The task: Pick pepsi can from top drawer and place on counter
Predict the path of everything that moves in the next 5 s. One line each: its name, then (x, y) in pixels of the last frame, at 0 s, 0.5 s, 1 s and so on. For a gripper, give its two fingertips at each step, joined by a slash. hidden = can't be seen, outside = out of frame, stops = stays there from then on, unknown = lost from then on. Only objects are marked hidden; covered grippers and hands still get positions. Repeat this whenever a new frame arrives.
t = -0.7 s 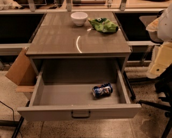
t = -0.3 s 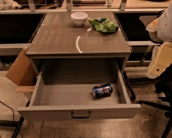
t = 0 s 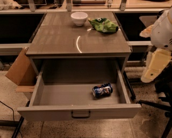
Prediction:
robot gripper: (140, 35)/(144, 81) (127, 48)/(133, 89) (119, 54)/(127, 93) (112, 59)/(121, 95) (105, 65)/(114, 97) (101, 68)/(111, 97) (101, 67)/(112, 97) (99, 68)/(113, 96) (97, 70)/(111, 96) (96, 73)/(109, 97) (96, 79)/(106, 97)

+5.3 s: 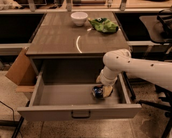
blue pepsi can: (103, 91) (103, 89) (106, 86) (110, 80) (113, 73) (115, 67) (114, 57) (111, 47) (106, 42) (103, 40) (101, 37)
robot gripper: (97, 82)/(105, 97) (99, 84)/(104, 93) (102, 81)/(107, 91) (106, 74)/(112, 85) (110, 68)/(117, 80) (113, 61)/(119, 74) (111, 51)/(116, 64) (108, 41)/(112, 53) (103, 36)/(105, 48) (101, 34)/(102, 46) (100, 31)/(100, 42)

